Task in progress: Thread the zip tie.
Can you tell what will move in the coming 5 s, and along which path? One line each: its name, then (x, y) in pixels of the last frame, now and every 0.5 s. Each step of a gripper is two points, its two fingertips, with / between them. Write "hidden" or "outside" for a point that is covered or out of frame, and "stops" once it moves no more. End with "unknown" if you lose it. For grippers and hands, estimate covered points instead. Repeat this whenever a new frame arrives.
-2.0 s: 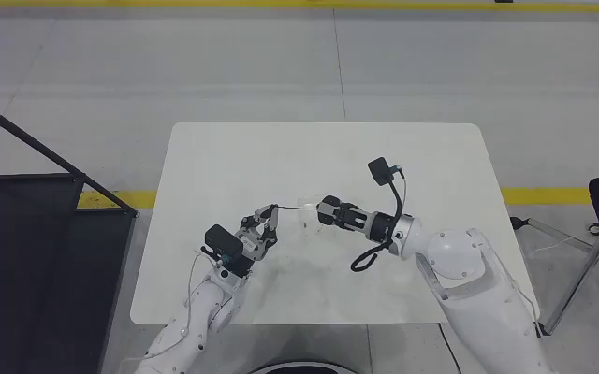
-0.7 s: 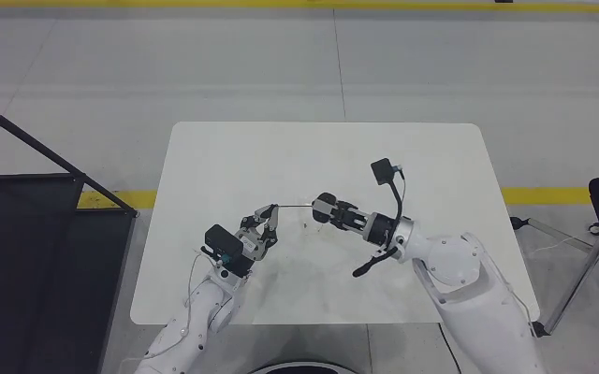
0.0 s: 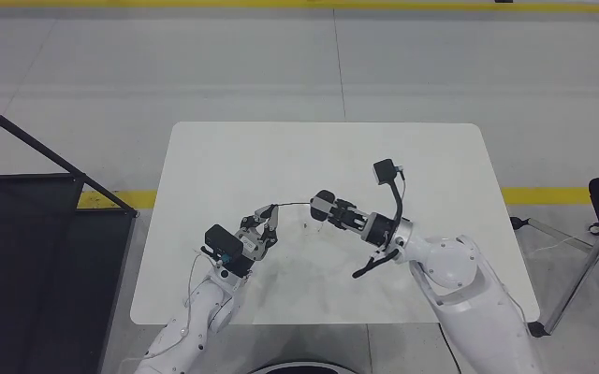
robot's right gripper: (311, 200)/(311, 200) (308, 201)/(308, 201) (308, 201)/(308, 201) (317, 208)/(317, 208) stops

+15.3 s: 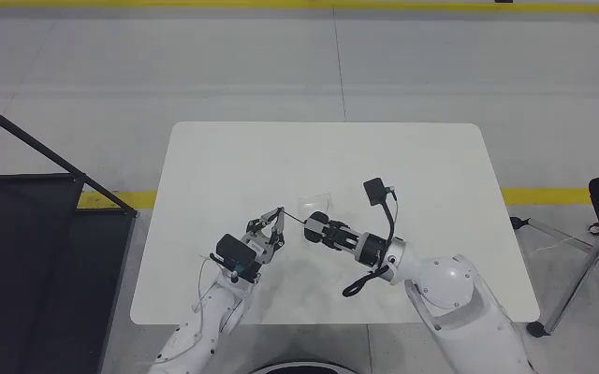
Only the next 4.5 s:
black zip tie: (293, 217) (292, 216) (293, 218) (293, 219) (293, 218) (290, 216) (284, 210) (281, 205) (283, 202) (284, 199)
robot's right gripper: (305, 221)/(305, 221) (305, 221)/(305, 221) (304, 221)/(304, 221) (305, 221)/(305, 221) (306, 220)/(306, 220) (310, 215)/(317, 219) (320, 222)/(326, 222) (336, 233)/(334, 222) (332, 238)/(331, 224) (328, 237)/(327, 225)

